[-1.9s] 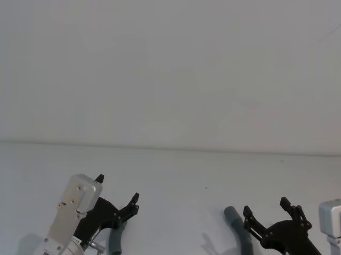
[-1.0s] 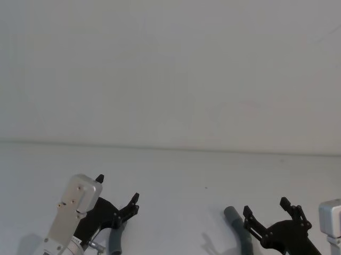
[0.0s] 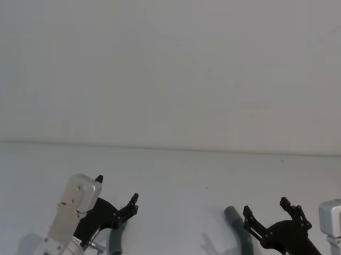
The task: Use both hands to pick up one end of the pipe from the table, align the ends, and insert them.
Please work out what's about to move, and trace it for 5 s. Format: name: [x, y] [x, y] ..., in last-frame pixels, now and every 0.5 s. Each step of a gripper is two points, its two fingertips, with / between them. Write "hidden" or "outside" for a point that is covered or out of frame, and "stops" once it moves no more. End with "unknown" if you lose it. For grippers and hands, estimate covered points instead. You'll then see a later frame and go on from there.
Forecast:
robot's left gripper: [103, 177]/[137, 196] [96, 186]/[131, 201] [91, 200]/[125, 213] [94, 211]/[127, 223] [100, 210]/[131, 223] [105, 213]/[135, 226] [108, 215]/[138, 227] [114, 217]/[133, 225] [117, 219]/[128, 223] stops
robot's right gripper: [244, 208]/[280, 199] [244, 208]/[280, 199] [244, 208]/[280, 199] [244, 208]/[280, 199] [244, 208]/[280, 199] [244, 208]/[280, 199] [244, 208]/[280, 199] [244, 208]/[280, 199] [244, 208]/[280, 199] [244, 208]/[280, 199] [233, 210]/[268, 199]

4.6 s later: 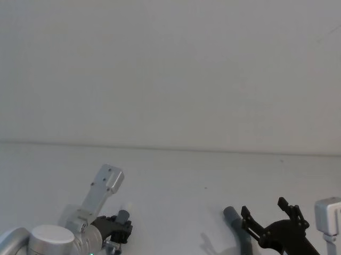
robot's right gripper: [242, 209]/[278, 199] [230, 209]/[265, 198] [228, 206]/[263, 198] [229, 212]/[263, 204] [227, 216]/[261, 208] [227, 222]/[260, 212] [228, 227]/[261, 217] [228, 231]/[261, 222] [226, 232]/[256, 225] [233, 230]/[248, 227] [237, 230]/[244, 229]

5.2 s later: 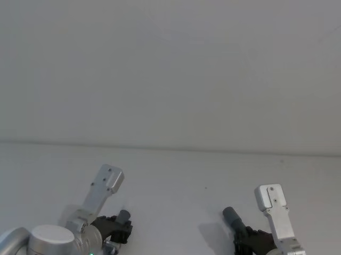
gray hose with white connector: [118, 230] [119, 222] [125, 202] [131, 188] [134, 185] [136, 191] [137, 200] [138, 202] [136, 202] [133, 201] [130, 200]
gray hose with open socket: [241, 234] [238, 225] [229, 211] [224, 212] [222, 221] [224, 228] [229, 226] [231, 227] [231, 224] [232, 219] [233, 214]
robot's left gripper: [117, 219]/[128, 224] [121, 211]/[131, 217] [131, 191]/[139, 199] [140, 177]/[148, 187] [145, 175]/[150, 187] [147, 184]/[151, 197] [151, 196]/[153, 210] [154, 198]/[154, 212] [155, 199]/[155, 213] [153, 202]/[153, 217] [145, 197]/[145, 211]
robot's right gripper: [237, 230]/[244, 229] [233, 221]/[240, 219] [226, 210]/[232, 208] [222, 211]/[227, 207] [220, 224]/[224, 217] [225, 233]/[228, 225] [232, 230]/[234, 221] [235, 232]/[236, 223] [234, 228]/[235, 219] [234, 218]/[236, 209] [236, 217]/[237, 209]

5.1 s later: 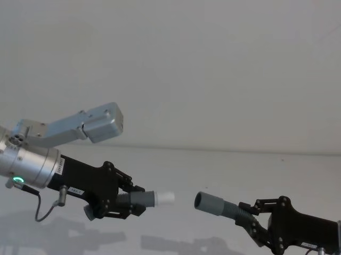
gray hose with white connector: [129, 200] [128, 199] [127, 198] [131, 198] [134, 195] [138, 194] [139, 194] [139, 194] stops
gray hose with open socket: [233, 214] [233, 214] [233, 214] [233, 214] [233, 214] [232, 215] [230, 215] [229, 215] [228, 214] [226, 212] [224, 214]
robot's left gripper: [144, 196]/[144, 210] [141, 192]/[141, 206] [143, 195]/[142, 209] [146, 196]/[144, 210] [150, 192]/[148, 206] [154, 191]/[151, 205] [154, 192]/[151, 206] [155, 193]/[152, 207] stops
robot's right gripper: [236, 218]/[237, 209] [236, 218]/[238, 209] [236, 219]/[238, 210] [236, 219]/[238, 210] [236, 219]/[238, 210] [235, 220]/[237, 211] [233, 220]/[235, 211] [232, 219]/[233, 210] [230, 217]/[232, 208] [229, 217]/[230, 208] [227, 219]/[228, 210]

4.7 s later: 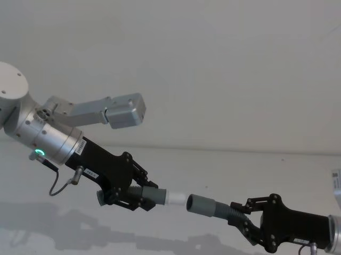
robot's left gripper: [156, 193]/[153, 206] [157, 194]/[154, 207] [158, 195]/[155, 208] [156, 194]/[153, 208] [154, 193]/[152, 207] [156, 193]/[153, 207] [158, 194]/[155, 207] [160, 191]/[157, 204] [162, 190]/[159, 203] stops

